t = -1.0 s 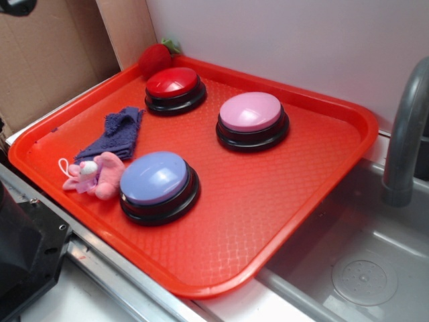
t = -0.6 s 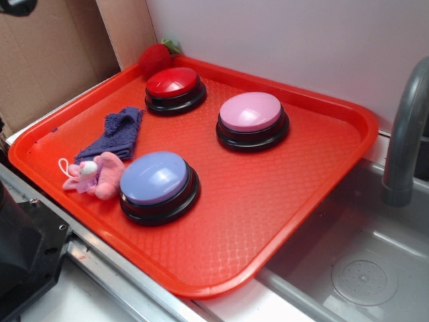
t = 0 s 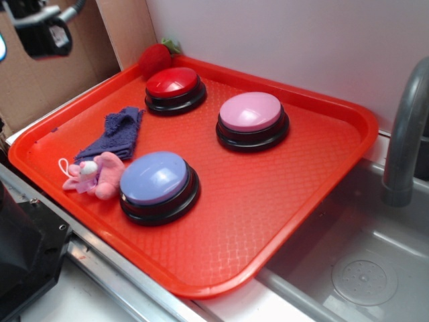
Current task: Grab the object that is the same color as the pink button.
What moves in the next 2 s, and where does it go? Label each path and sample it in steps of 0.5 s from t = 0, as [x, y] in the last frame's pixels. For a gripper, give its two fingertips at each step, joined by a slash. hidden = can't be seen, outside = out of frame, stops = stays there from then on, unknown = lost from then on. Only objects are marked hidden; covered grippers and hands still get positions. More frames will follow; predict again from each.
robot's right gripper: [0, 60]/[53, 55] [31, 123]/[87, 109] [69, 159]/[122, 142] [82, 187]/[131, 164] [87, 189]/[128, 168]

